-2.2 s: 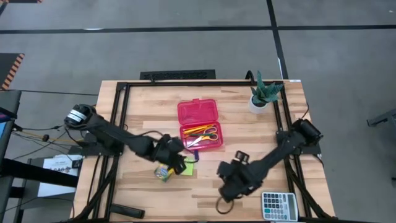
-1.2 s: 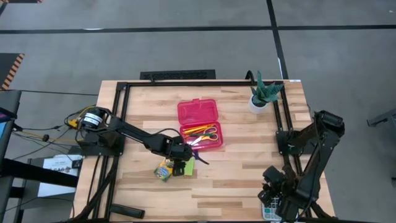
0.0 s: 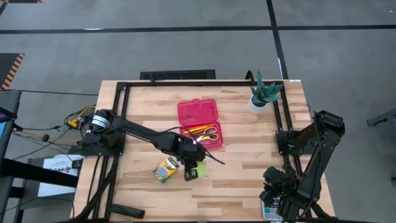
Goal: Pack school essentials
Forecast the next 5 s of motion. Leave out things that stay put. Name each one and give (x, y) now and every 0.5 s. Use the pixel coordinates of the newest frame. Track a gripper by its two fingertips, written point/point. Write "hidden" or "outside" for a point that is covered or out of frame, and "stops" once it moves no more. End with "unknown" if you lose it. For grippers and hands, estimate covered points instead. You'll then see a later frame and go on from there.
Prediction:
green sticky note pad: (198, 168) (207, 139) (211, 135) (212, 137) stops
robot's left gripper: (196, 165)/(196, 166) (206, 127)/(206, 128) (210, 133)/(210, 134) (210, 135)/(211, 136) (210, 132)/(212, 137) (202, 133)/(204, 140) (176, 167)/(176, 179) (153, 170)/(161, 182) (157, 164)/(165, 174) (160, 169)/(170, 181) (161, 171)/(171, 182)

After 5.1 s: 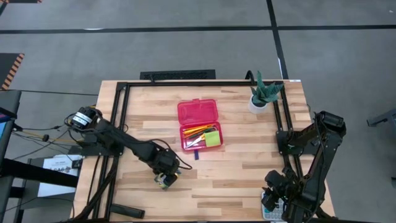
robot's left gripper: (160, 171)/(170, 182) (165, 169)/(176, 180) (167, 169)/(178, 179) (168, 165)/(178, 176) (169, 166)/(178, 178) (168, 170)/(178, 181) (167, 179)/(176, 192) (169, 169)/(179, 182) (163, 171)/(172, 186) (159, 169)/(170, 182) (159, 170)/(170, 181)

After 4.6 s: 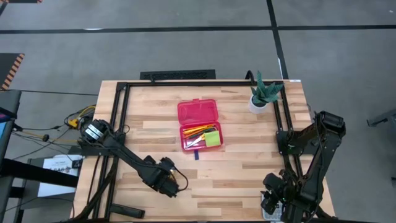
yellow crayon box: (165, 177) hidden hidden hidden hidden (160, 170) (160, 170) (164, 167) (172, 161) (188, 143) (195, 138)
robot's left gripper: (156, 168)/(167, 180) (157, 168)/(169, 180) (153, 164)/(165, 175) (155, 162)/(166, 174) (153, 163)/(163, 174) (155, 163)/(165, 174) (155, 163)/(165, 174) (157, 164)/(165, 173) (170, 153)/(177, 164) (197, 126)/(200, 139) (197, 130)/(198, 142)

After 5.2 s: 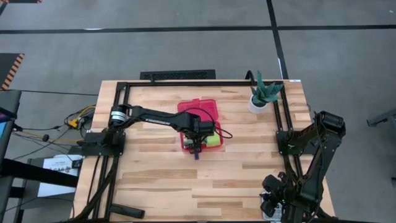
robot's left gripper: (194, 132)/(196, 143) (193, 134)/(195, 147) (190, 132)/(194, 146) (192, 154)/(203, 164) (192, 157)/(204, 162) (190, 157)/(203, 159) (189, 156)/(202, 156) (190, 156)/(201, 157) (195, 157)/(196, 157) (199, 162)/(200, 162) (204, 163)/(205, 163)

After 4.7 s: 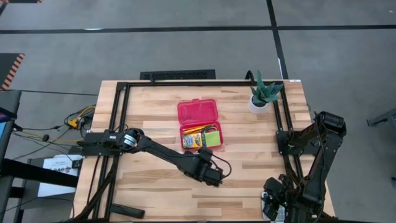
small blue eraser: hidden hidden (202, 161) (202, 160) (203, 165) hidden hidden hidden hidden (196, 170) (196, 170)
robot's left gripper: (204, 163)/(204, 163) (201, 161)/(205, 164) (199, 161)/(207, 164) (199, 163)/(200, 163) (202, 169)/(202, 169) (203, 165)/(204, 165) (198, 166)/(199, 169) (195, 164)/(201, 173) (191, 172)/(195, 183) (186, 217)/outside (192, 171)/(195, 181)
robot's right gripper: (261, 198)/(265, 191) (259, 197)/(263, 190) (259, 198)/(263, 192) (260, 199)/(264, 193) (259, 198)/(262, 191) (249, 190)/(253, 183) (240, 191)/(244, 184) stops

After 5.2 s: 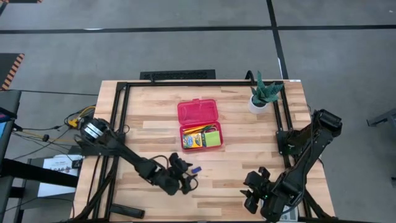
small blue eraser: (196, 170) (196, 170) (196, 171) (197, 173) hidden hidden hidden hidden hidden (194, 133) (194, 133)
robot's left gripper: (192, 166)/(196, 175) (195, 166)/(199, 175) (195, 168)/(196, 169) (201, 173)/(201, 174) (199, 141)/(200, 142) (196, 128)/(196, 130) (197, 129)/(197, 131) (197, 130)/(198, 132) (197, 127)/(199, 134) (192, 106)/(194, 115) (132, 87)/(132, 96)
robot's right gripper: (240, 192)/(243, 184) (240, 192)/(243, 185) (240, 192)/(243, 185) (240, 192)/(243, 185) (240, 191)/(243, 184) (241, 190)/(244, 183) (241, 190)/(245, 182) (242, 190)/(245, 183) (242, 190)/(245, 183) (233, 167)/(236, 159) (252, 126)/(253, 117)

